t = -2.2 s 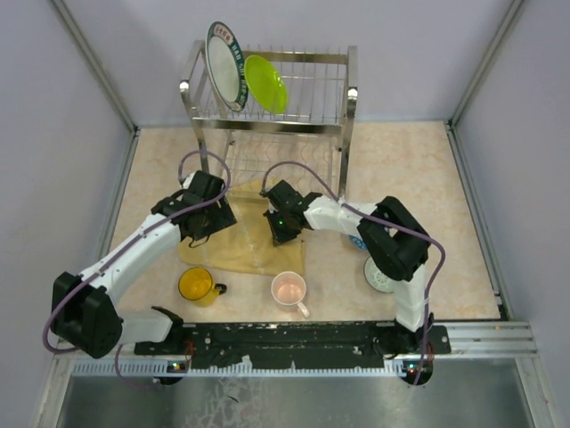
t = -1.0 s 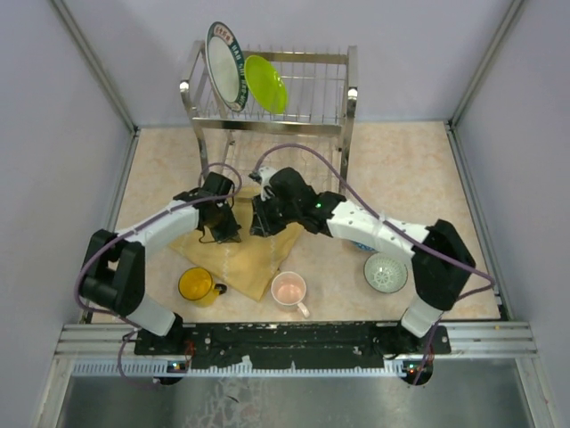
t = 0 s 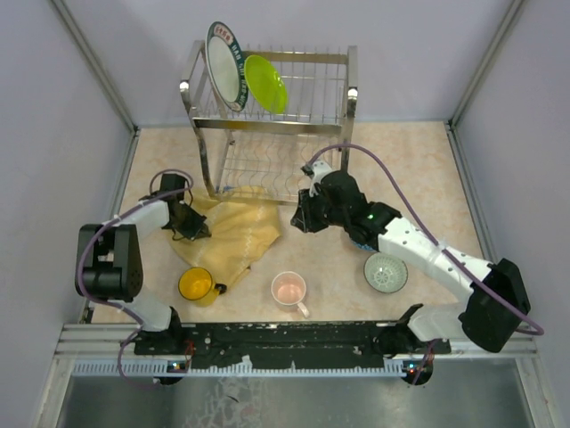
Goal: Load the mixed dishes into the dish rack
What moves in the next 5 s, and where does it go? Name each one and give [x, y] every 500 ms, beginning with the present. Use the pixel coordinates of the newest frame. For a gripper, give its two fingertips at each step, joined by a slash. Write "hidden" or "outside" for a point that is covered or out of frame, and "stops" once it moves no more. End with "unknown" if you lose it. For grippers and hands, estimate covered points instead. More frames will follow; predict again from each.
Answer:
yellow cloth: [224, 234] [201, 230] [179, 228] [173, 228] [173, 224] [170, 210] [161, 184] [167, 193] stops
robot's left gripper: [208, 235]/[208, 235] [183, 230]/[183, 230] [153, 223]/[153, 223] [157, 202]/[162, 196] [174, 228]/[183, 217] [169, 216]/[179, 205] [157, 189]/[167, 179] [173, 192]/[188, 180] [170, 189]/[186, 175] [169, 189]/[184, 175] [165, 191]/[181, 177]
robot's right gripper: [292, 221]/[296, 219] [295, 218]/[299, 217] [295, 219]/[300, 217] [294, 222]/[301, 219] [291, 223]/[305, 217] [296, 225]/[313, 219] [302, 226]/[321, 220] [311, 229]/[332, 221] [336, 239]/[357, 231] [343, 240]/[356, 234] [350, 241]/[353, 239]

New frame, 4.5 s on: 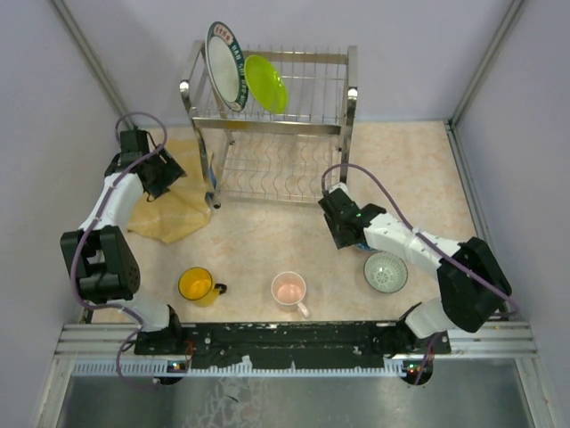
blue and red patterned bowl: [365, 234] [361, 230] [357, 226] [316, 222] [274, 226] [254, 213] [238, 182] [236, 160] [235, 145] stops
robot's right gripper: [344, 239]/[355, 235] [351, 240]/[353, 239] [340, 233]/[341, 233] [294, 230]/[295, 229] [262, 221]/[263, 221] [249, 203]/[249, 204] [237, 168]/[237, 169] [236, 151]/[236, 151] [234, 134]/[234, 134] [237, 135]/[238, 135] [236, 138]/[240, 140]

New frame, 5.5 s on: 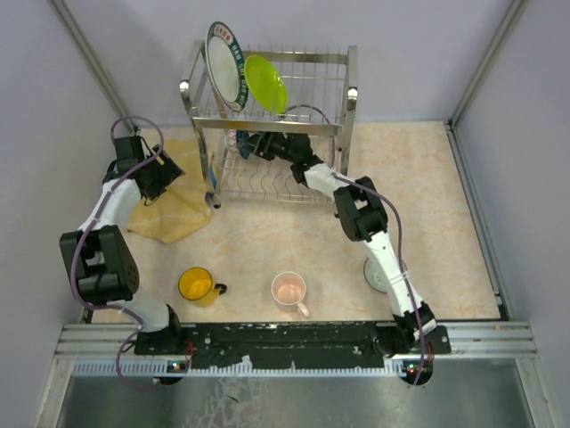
pale green patterned bowl: [386, 272] [386, 272] [386, 272] [386, 272] [386, 272] [386, 272] [386, 272] [386, 273] [380, 268] [339, 242] [279, 242]
robot's right gripper: [237, 146]/[246, 150] [235, 147]/[242, 151] [222, 179]/[227, 183] [235, 216]/[244, 216] [292, 241]/[309, 238] [351, 264]/[369, 266] [359, 273]/[373, 273] [361, 278]/[370, 278] [367, 275]/[368, 275] [319, 236]/[320, 236] [267, 237]/[268, 237]

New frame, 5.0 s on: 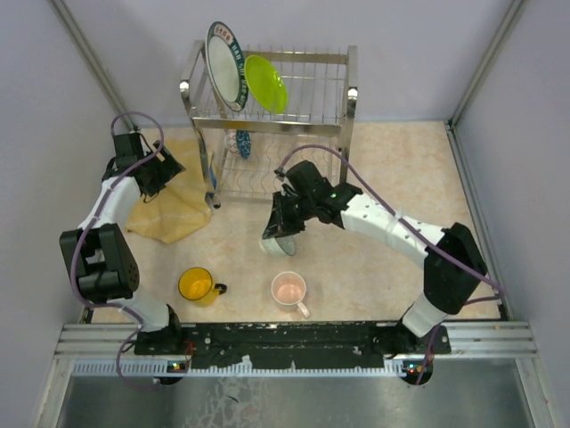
pale green patterned bowl: [278, 242] [241, 214] [233, 192] [227, 173] [227, 172] [229, 172] stops
robot's left gripper: [165, 185]/[183, 169] [163, 184]/[181, 168] [162, 181]/[180, 165] [160, 183]/[179, 167] [158, 185]/[177, 169] [156, 186]/[175, 170] [156, 186]/[175, 170] [155, 187]/[174, 170] [155, 197]/[175, 181] [157, 206]/[177, 189] [156, 204]/[176, 186]
robot's right gripper: [265, 237]/[265, 237] [236, 205]/[237, 205] [230, 169]/[231, 170] [227, 164]/[227, 165] [228, 162]/[228, 162] [230, 165]/[230, 166] [224, 168]/[230, 171] [222, 162]/[235, 166] [230, 191]/[244, 192] [230, 227]/[245, 225] [219, 269]/[230, 257]

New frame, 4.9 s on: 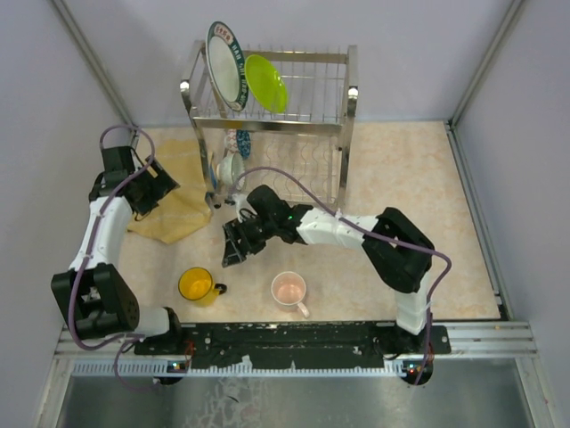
yellow mug with black handle: [198, 286] [198, 286] [198, 286] [200, 285] [214, 281] [244, 267] [266, 253] [266, 254] [260, 254] [256, 251] [276, 241]
robot's left gripper: [158, 203]/[177, 186] [143, 207]/[160, 186] [137, 212]/[152, 190] [137, 212]/[152, 190] [138, 211]/[153, 190] [142, 210]/[156, 188] [145, 213]/[159, 192] [147, 214]/[161, 193] [146, 213]/[161, 193] [155, 213]/[170, 194] [178, 208]/[195, 194]
robot's right gripper: [223, 265]/[235, 257] [193, 271]/[201, 251] [202, 278]/[209, 259] [200, 272]/[202, 267] [206, 266]/[206, 265] [268, 243]/[269, 243] [275, 246]/[286, 239] [256, 248]/[271, 232] [254, 244]/[260, 235] [265, 238]/[265, 237] [287, 231]/[288, 230]

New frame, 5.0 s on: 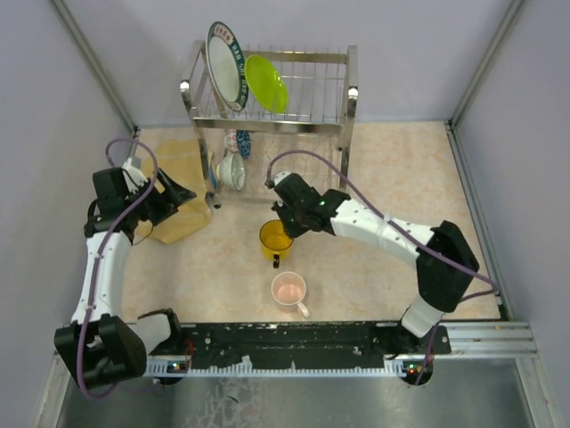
yellow mug with black handle: [276, 241] [274, 221] [261, 206] [255, 195] [254, 195] [253, 192] [254, 187] [253, 188] [256, 187] [274, 182] [295, 179]
robot's left gripper: [178, 208]/[195, 194] [218, 224]/[227, 215] [234, 230]/[234, 219] [247, 225]/[241, 211] [256, 214]/[247, 197] [263, 210]/[257, 196] [264, 205]/[262, 200] [264, 206]/[263, 204] [265, 208]/[265, 206] [281, 207]/[282, 205] [303, 195]/[305, 194]
robot's right gripper: [287, 230]/[288, 230] [286, 216]/[287, 215] [273, 199]/[274, 199] [268, 192]/[269, 193] [266, 191]/[267, 191] [264, 189]/[264, 189] [264, 185]/[264, 185] [261, 194]/[268, 194] [282, 215]/[299, 213] [316, 224]/[340, 220] [337, 227]/[364, 224]

